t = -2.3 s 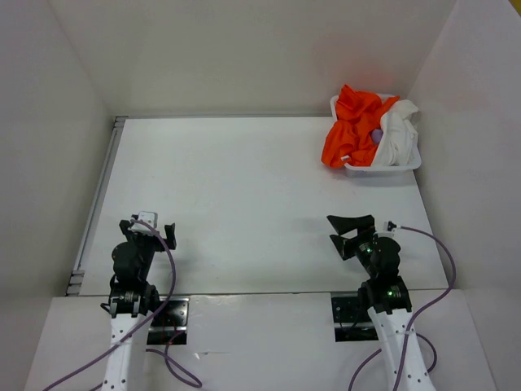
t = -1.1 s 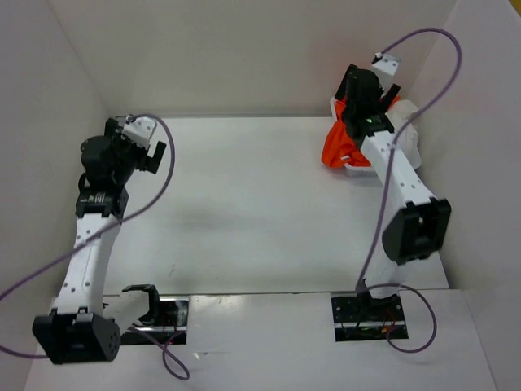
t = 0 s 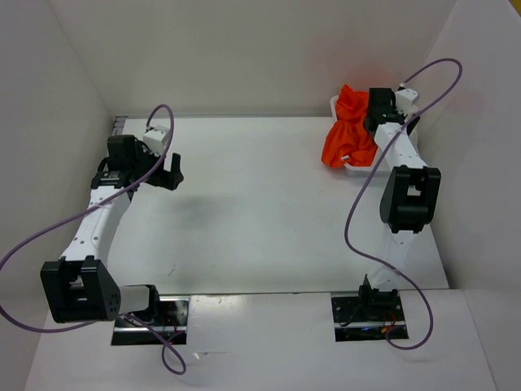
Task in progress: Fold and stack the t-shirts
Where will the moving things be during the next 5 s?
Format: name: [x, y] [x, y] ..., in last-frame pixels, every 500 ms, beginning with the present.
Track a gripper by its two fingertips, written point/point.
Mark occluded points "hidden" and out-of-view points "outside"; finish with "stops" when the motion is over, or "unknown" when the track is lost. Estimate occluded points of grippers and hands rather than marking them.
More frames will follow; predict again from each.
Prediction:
white t-shirt: [396, 134] [396, 134] [396, 134] [397, 134] [387, 138] [368, 138] [259, 176] [246, 207] [239, 224] stops
orange t-shirt: [353, 129] [353, 129] [353, 129] [349, 130] [338, 136] [336, 128] [349, 127] [349, 127] [352, 128] [352, 132] [352, 134]
purple t-shirt: hidden hidden hidden [355, 149] [340, 138] [336, 125] [352, 131] [352, 131] [357, 132] [363, 134] [367, 135]
white plastic basket: [376, 134] [376, 134] [376, 134] [373, 136] [360, 144] [359, 145] [361, 142] [361, 142] [364, 141] [372, 138] [376, 137]
robot's left gripper: [159, 169]/[182, 177] [160, 171]/[183, 179] [160, 172]/[183, 180] [160, 172]/[183, 181] [143, 146]/[171, 156] [136, 141]/[165, 151] [104, 150]/[137, 151] [107, 153]/[140, 154] [124, 169]/[154, 174] [134, 170]/[161, 179] [143, 182]/[169, 193]
robot's right gripper: [384, 128]/[405, 139] [379, 116]/[401, 128] [390, 138]/[390, 138] [380, 111]/[380, 111] [376, 52]/[376, 52] outside [197, 35]/[212, 30] [277, 125]/[289, 127] [309, 161]/[318, 163] [303, 154]/[325, 159] [243, 233]/[261, 219]

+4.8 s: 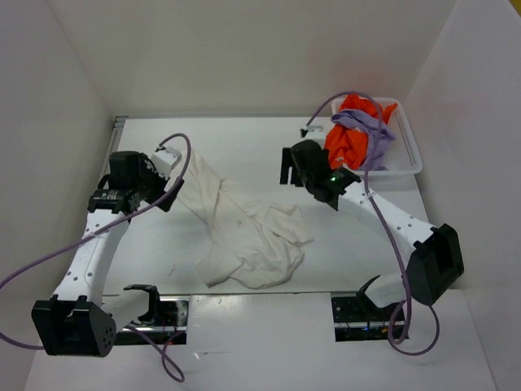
white t-shirt: [239, 224] [239, 224] [240, 222] [241, 207] [242, 195] [238, 200] [238, 200] [234, 188] [245, 190] [261, 198] [263, 197]
robot's left gripper: [152, 180]/[175, 196] [119, 181]/[149, 181] [108, 180]/[140, 177] [105, 180]/[138, 178] [119, 156]/[150, 160] [145, 174]/[170, 184] [146, 181]/[171, 191] [143, 180]/[169, 190] [149, 162]/[174, 174] [165, 195]/[186, 210] [176, 199]/[195, 210]
robot's right gripper: [283, 174]/[307, 174] [230, 268]/[241, 248] [207, 285]/[214, 267] [215, 250]/[215, 250] [270, 86]/[300, 87] [265, 184]/[289, 175] [267, 249]/[287, 241] [242, 212]/[242, 212] [285, 162]/[311, 164] [297, 174]/[318, 177] [298, 178]/[318, 182]

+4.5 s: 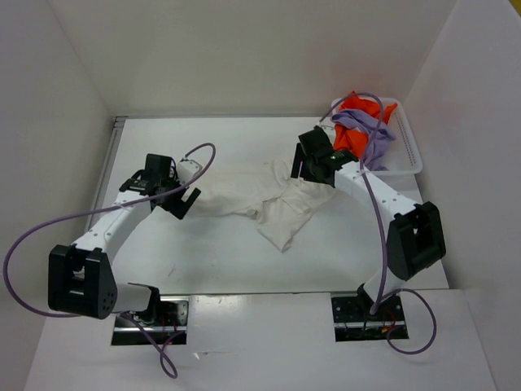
white t-shirt: [262, 198] [263, 197] [264, 197] [265, 196] [265, 196] [267, 193] [239, 117] [229, 150] [225, 202] [226, 201] [236, 120]
robot's left gripper: [165, 195]/[186, 210] [176, 199]/[195, 210] [191, 197]/[191, 197] [190, 185]/[190, 185] [190, 191]/[190, 191] [186, 190]/[186, 190] [126, 55]/[127, 56] [151, 201]/[154, 203] [137, 227]/[158, 239] [157, 247]/[162, 249] [153, 106]/[153, 106]
robot's right gripper: [297, 174]/[318, 177] [298, 178]/[318, 182] [304, 183]/[323, 189] [322, 187]/[333, 194] [319, 185]/[335, 195] [328, 183]/[328, 183] [345, 43]/[345, 43] [299, 174]/[299, 174] [289, 203]/[289, 203] [297, 196]/[297, 196] [321, 81]/[321, 81]

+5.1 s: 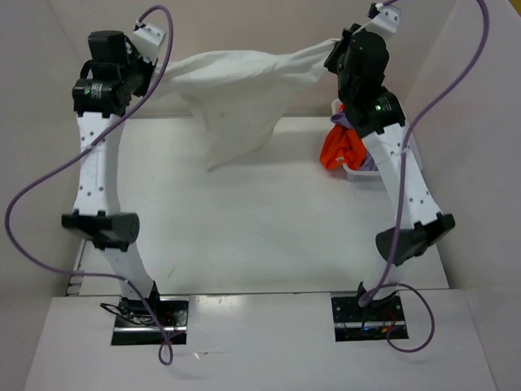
white t-shirt: [239, 96] [236, 164] [229, 191] [228, 195] [230, 195] [230, 195] [230, 195] [227, 190] [225, 189] stops
robot's left gripper: [145, 79]/[145, 79] [158, 197]/[158, 197] [144, 225]/[158, 235] [144, 150]/[166, 161] [169, 123]/[189, 130] [161, 143]/[177, 146] [177, 149]/[177, 149] [135, 132]/[147, 134] [117, 127]/[140, 133] [132, 204]/[155, 217] [128, 237]/[145, 256]
robot's right gripper: [336, 44]/[336, 44] [311, 174]/[311, 174] [302, 217]/[302, 217] [307, 226]/[307, 226] [316, 242]/[316, 242] [320, 242]/[320, 242] [321, 242]/[321, 242] [320, 242]/[320, 242] [304, 223]/[304, 223] [295, 206]/[295, 206] [294, 203]/[294, 203]

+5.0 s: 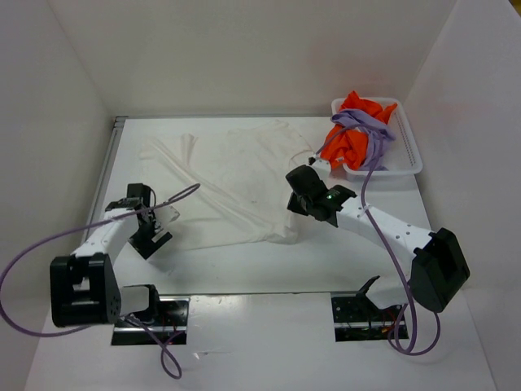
white t-shirt: [223, 187] [223, 187] [223, 185] [222, 179] [222, 177] [222, 175] [222, 173] [222, 173] [222, 173] [224, 176] [231, 193]
robot's left gripper: [128, 237]/[145, 256] [143, 241]/[145, 243] [129, 237]/[129, 237] [120, 242]/[120, 242] [124, 215]/[124, 215] [129, 197]/[129, 197] [118, 185]/[138, 196] [112, 212]/[136, 219] [119, 210]/[138, 213] [128, 217]/[128, 217] [114, 231]/[114, 231]
robot's right gripper: [294, 203]/[294, 203] [298, 201]/[298, 201] [307, 207]/[307, 207] [300, 193]/[300, 193] [293, 179]/[293, 179] [290, 157]/[290, 157] [282, 147]/[300, 148] [304, 174]/[321, 180] [309, 190]/[324, 197] [317, 198]/[317, 198] [328, 213]/[336, 221]

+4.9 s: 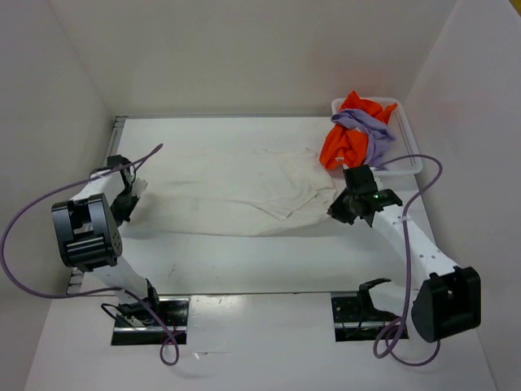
white t-shirt: [231, 192] [230, 194] [230, 194] [230, 194] [224, 208] [218, 222] stops
robot's left gripper: [116, 229]/[116, 229] [93, 220]/[114, 227] [125, 224]/[145, 226] [143, 227]/[143, 227] [128, 251]/[128, 251] [96, 254]/[123, 259] [98, 170]/[124, 169] [123, 165]/[146, 165] [129, 179]/[151, 178] [125, 174]/[148, 172] [139, 173]/[139, 173]
robot's right gripper: [329, 212]/[332, 215] [332, 213]/[343, 222] [315, 226]/[333, 238] [314, 231]/[329, 240] [318, 242]/[318, 242] [310, 234]/[325, 244] [266, 167]/[285, 169] [277, 157]/[295, 159] [277, 170]/[294, 170] [278, 168]/[295, 168] [286, 170]/[286, 170]

